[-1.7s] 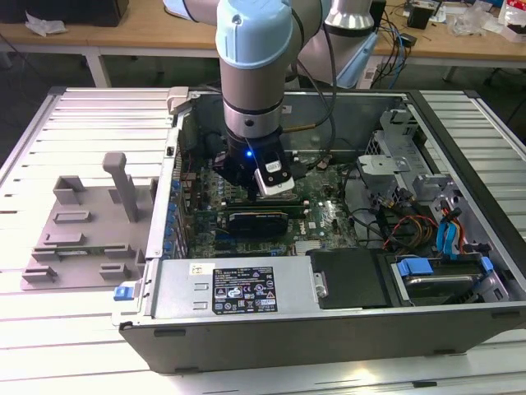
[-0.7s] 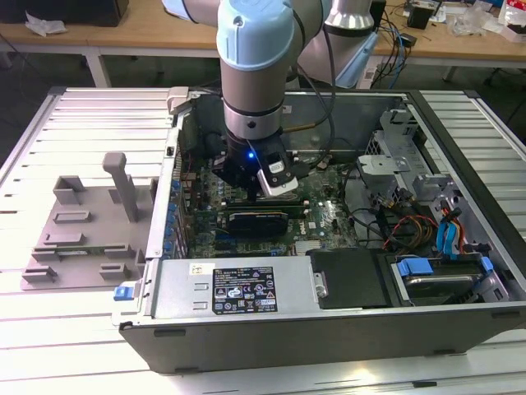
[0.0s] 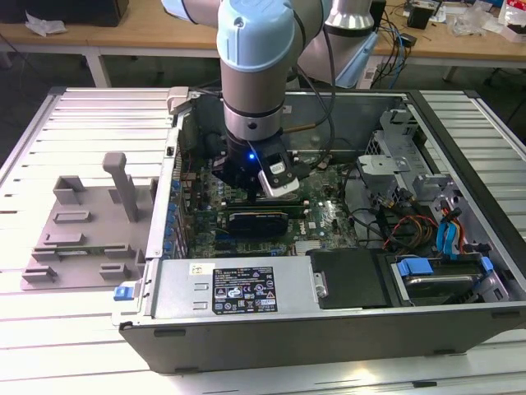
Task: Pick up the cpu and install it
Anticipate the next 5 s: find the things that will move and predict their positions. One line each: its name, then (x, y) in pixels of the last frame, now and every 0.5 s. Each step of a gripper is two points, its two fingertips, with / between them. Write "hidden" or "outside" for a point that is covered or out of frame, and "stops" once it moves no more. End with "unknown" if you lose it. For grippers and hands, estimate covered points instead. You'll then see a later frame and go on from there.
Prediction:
gripper: (253, 200)/(253, 200) (253, 198)/(253, 198) (253, 194)/(252, 194) (253, 192)/(252, 192) (253, 184)/(253, 184) (255, 177)/(254, 177) (261, 177)/(261, 177) (262, 178)/(261, 178) (264, 181)/(264, 181) (263, 187)/(263, 187) (259, 193)/(258, 193)

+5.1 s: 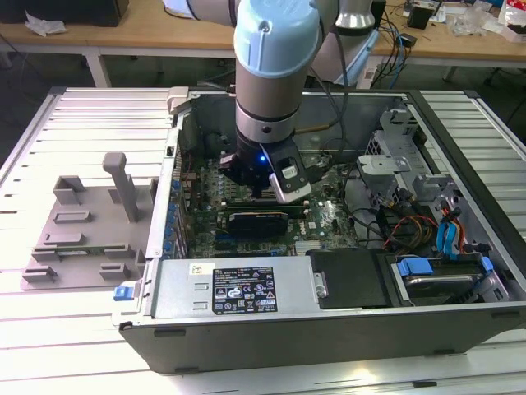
gripper: (258, 194)/(258, 194) (256, 197)/(256, 197) (254, 198)/(254, 198) (252, 198)/(252, 198) (248, 197)/(248, 197) (248, 197)/(248, 197) (249, 191)/(249, 191) (250, 178)/(250, 177) (258, 186)/(257, 186) (258, 187)/(258, 187) (256, 191)/(256, 191)

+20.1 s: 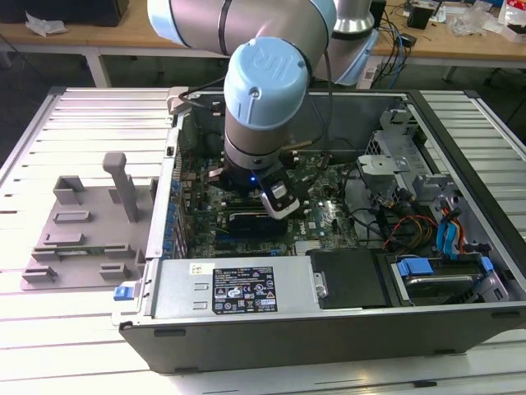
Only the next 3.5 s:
gripper: (245, 195)/(245, 195) (245, 199)/(245, 199) (246, 195)/(245, 195) (246, 193)/(246, 193) (254, 190)/(254, 190) (262, 183)/(262, 183) (266, 180)/(266, 180) (269, 177)/(269, 177)

